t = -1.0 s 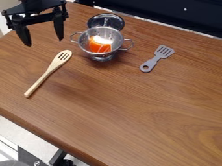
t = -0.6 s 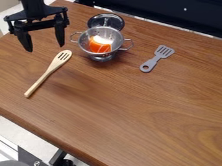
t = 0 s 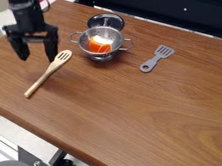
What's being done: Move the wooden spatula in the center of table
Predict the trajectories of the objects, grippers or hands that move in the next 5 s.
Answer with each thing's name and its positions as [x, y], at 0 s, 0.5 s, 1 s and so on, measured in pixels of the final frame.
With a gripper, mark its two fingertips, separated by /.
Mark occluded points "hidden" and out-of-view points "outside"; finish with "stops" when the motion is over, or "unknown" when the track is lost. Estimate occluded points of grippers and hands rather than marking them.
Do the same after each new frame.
wooden slotted spatula: [50, 71] [49, 71] [48, 71] [46, 71] [47, 72] [52, 72] [61, 77] [78, 95] [94, 103] [105, 103] [109, 102]
black robot gripper: [24, 60]/[52, 62] [23, 75]/[47, 77] [27, 79]/[44, 81] [30, 83]/[41, 85] [37, 89]/[44, 89] [43, 88]/[51, 88] [54, 95]/[62, 95] [73, 116]/[82, 115] [91, 123]/[100, 123] [103, 124]/[112, 124] [107, 120]/[118, 119]

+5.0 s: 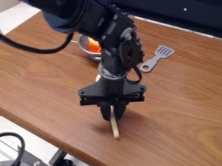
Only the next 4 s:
black robot gripper: [107, 120]/[118, 119] [97, 119]/[128, 118] [93, 109]/[128, 106] [78, 93]/[112, 88] [59, 81]/[92, 76] [41, 72]/[72, 67] [29, 62]/[58, 58] [36, 51]/[63, 47] [48, 43]/[76, 37]

